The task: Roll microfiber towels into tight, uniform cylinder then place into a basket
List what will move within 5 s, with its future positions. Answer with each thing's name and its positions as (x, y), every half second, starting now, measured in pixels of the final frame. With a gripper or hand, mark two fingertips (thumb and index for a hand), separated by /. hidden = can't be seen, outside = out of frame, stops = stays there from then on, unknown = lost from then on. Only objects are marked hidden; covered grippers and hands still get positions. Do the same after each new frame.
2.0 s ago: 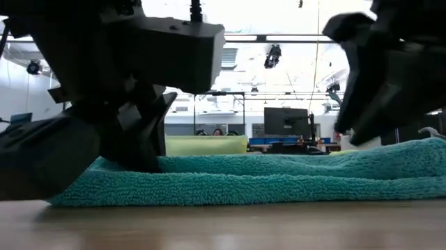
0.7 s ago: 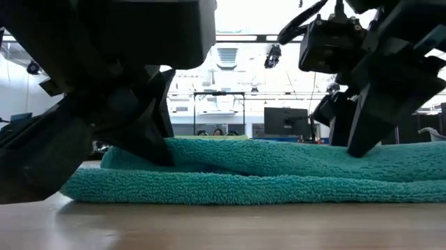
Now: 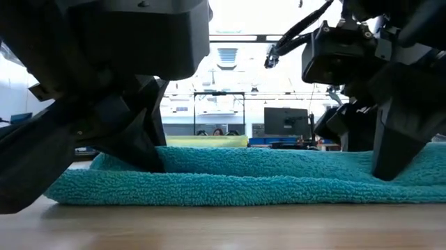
teal microfiber towel: (270, 176) (261, 175) (256, 165) (236, 181) (224, 172) (238, 171) (241, 172) (238, 173) (237, 174) (237, 174) (235, 160)
robot's left gripper: (168, 156)/(168, 156) (162, 162)/(162, 162) (163, 163)/(163, 163) (154, 167)/(154, 167) (151, 106)/(129, 116) (163, 107)/(137, 110) (145, 161)/(141, 121) (150, 215)/(147, 165) (160, 205)/(159, 182) (162, 185)/(162, 185) (155, 172)/(155, 172)
robot's right gripper: (394, 179)/(365, 188) (393, 172)/(392, 172) (379, 144)/(379, 144) (367, 194)/(366, 194) (371, 194)/(371, 194) (391, 197)/(391, 197) (392, 197)/(392, 197) (390, 195)/(390, 195) (389, 194)/(389, 194) (386, 187)/(385, 187) (364, 125)/(363, 125)

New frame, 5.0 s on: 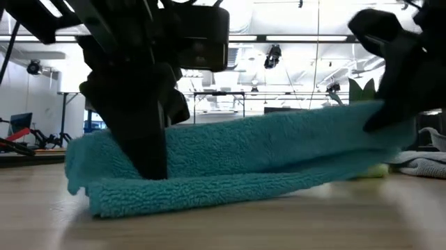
teal microfiber towel: (236, 160) (222, 168) (221, 164) (222, 167) (218, 166) (218, 168) (204, 168) (191, 169) (185, 169) (173, 168) (183, 165)
robot's left gripper: (155, 173)/(155, 172) (157, 168)/(157, 168) (163, 161)/(163, 161) (172, 193)/(172, 193) (151, 174)/(151, 174) (122, 174)/(122, 174) (119, 175)/(119, 175) (114, 174)/(114, 174) (115, 174)/(115, 174) (89, 163)/(89, 163) (86, 156)/(80, 159)
robot's right gripper: (366, 128)/(366, 128) (348, 174)/(348, 174) (333, 182)/(333, 182) (337, 179)/(334, 177) (324, 115)/(310, 104) (318, 136)/(302, 128) (276, 154)/(260, 138) (243, 133)/(230, 138) (219, 201)/(207, 195) (229, 203)/(223, 201) (237, 199)/(236, 199)

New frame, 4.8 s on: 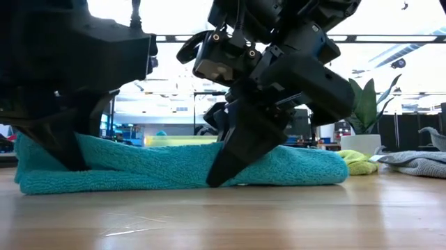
teal microfiber towel: (180, 165) (190, 164) (198, 153) (199, 133) (199, 127) (203, 130) (206, 132) (207, 136) (206, 140) (205, 144) (204, 145)
black handheld device: hidden hidden hidden hidden hidden hidden hidden hidden hidden (279, 66) (261, 35)
human hand: outside outside outside outside outside outside outside outside outside (352, 131)/(307, 104) (346, 63)/(280, 76)
robot's left gripper: (87, 158)/(83, 161) (62, 99)/(57, 101) (113, 17)/(112, 19) (122, 9)/(122, 11) outside (131, 5)/(133, 6) (130, 15)/(132, 16) (130, 19)/(131, 20) stops
robot's right gripper: (233, 203)/(232, 203) (252, 192)/(252, 192) (212, 146)/(212, 146) (199, 125)/(199, 124) (190, 84)/(190, 84) (205, 109)/(205, 109) (210, 140)/(210, 140) (193, 94)/(193, 94) (197, 115)/(197, 115) (213, 149)/(213, 149) (210, 149)/(210, 149)

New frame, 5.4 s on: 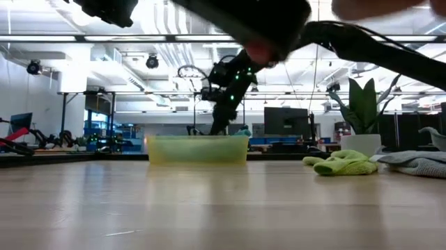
robot's left gripper: (130, 20)/(131, 20) (130, 20)/(132, 20) (129, 25)/(131, 26) (129, 24)/(131, 25) (209, 27)/(209, 27) (229, 62)/(230, 63) stops
robot's right gripper: (209, 136)/(209, 134) (228, 115)/(230, 117) (261, 125)/(262, 128) (280, 109)/(282, 113) (307, 111)/(306, 117) (326, 104)/(322, 109) (314, 123)/(311, 120) (305, 140)/(307, 135) (310, 151)/(314, 143) stops

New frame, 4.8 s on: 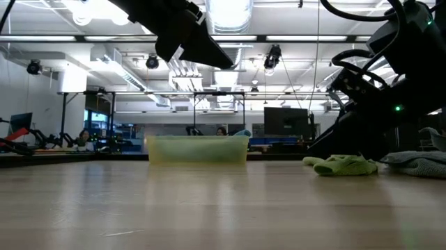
robot's left gripper: (231, 60)/(232, 61) (231, 61)/(231, 62) (231, 62)/(231, 63) (233, 59)/(233, 59) (236, 53)/(237, 54) (249, 30)/(250, 30) (248, 33)/(250, 32) (240, 36)/(242, 36) (224, 42)/(225, 42) (224, 43)/(225, 43) (227, 40)/(227, 40)
robot's right gripper: (310, 152)/(314, 144) (310, 152)/(315, 144) (308, 152)/(310, 143) (288, 99)/(288, 96) (318, 124)/(318, 117) (328, 138)/(326, 131) (353, 154)/(344, 146) (347, 158)/(336, 150) (353, 166)/(337, 155) (326, 163)/(314, 152) (316, 152)/(316, 151)

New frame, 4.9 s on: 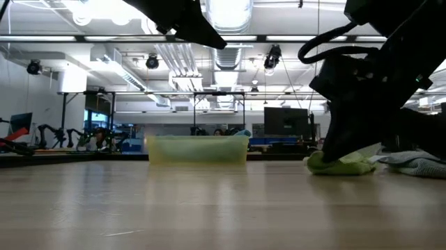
lime green microfiber towel: (340, 164) (320, 139) (301, 116) (302, 119) (302, 119) (302, 119) (301, 119) (298, 117) (289, 110) (281, 103) (270, 95)
robot's left gripper: (225, 42)/(225, 42) (251, 53)/(251, 54) (265, 41)/(267, 41) (265, 33)/(276, 32) (279, 21)/(292, 14) (280, 39)/(293, 42) (283, 35)/(291, 37) (284, 40)/(284, 40) (271, 22)/(271, 22) outside outside
robot's right gripper: (324, 160)/(324, 159) (282, 94)/(282, 94) (280, 32)/(280, 32) (289, 44)/(290, 44) (290, 43)/(290, 43) (290, 43)/(290, 43) (290, 45)/(290, 45) (290, 46)/(290, 45) (291, 57)/(291, 51) (296, 75)/(296, 67) (306, 100)/(305, 94)

